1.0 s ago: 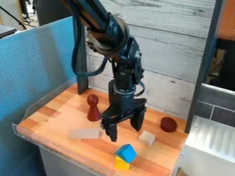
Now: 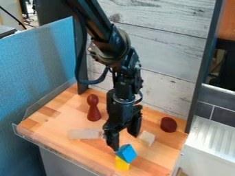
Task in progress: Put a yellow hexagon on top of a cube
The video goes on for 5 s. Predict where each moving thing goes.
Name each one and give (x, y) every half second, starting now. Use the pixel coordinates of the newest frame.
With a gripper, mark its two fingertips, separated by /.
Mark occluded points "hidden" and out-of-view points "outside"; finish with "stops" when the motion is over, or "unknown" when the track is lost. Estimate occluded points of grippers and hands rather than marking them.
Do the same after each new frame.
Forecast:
yellow hexagonal block: (123, 162) (123, 162) (124, 162) (124, 162) (127, 160) (137, 140) (130, 126) (118, 118) (124, 120) (134, 124) (144, 128)
blue triangular block: (126, 153) (125, 156) (126, 157) (144, 162) (148, 164) stops
black robot gripper: (116, 150)/(136, 137) (116, 163)/(135, 148) (117, 169)/(136, 155) (119, 170)/(137, 157) (122, 167)/(135, 158) (132, 147)/(145, 139) (126, 133)/(137, 125) (114, 125)/(125, 117) (120, 126)/(131, 119) (130, 130)/(141, 123) (140, 134)/(152, 128)

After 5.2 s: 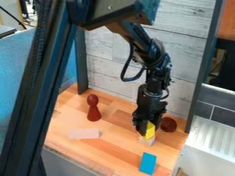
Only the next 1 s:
black robot gripper: (144, 136)/(156, 129) (144, 136)/(160, 129) (144, 136)/(162, 129)

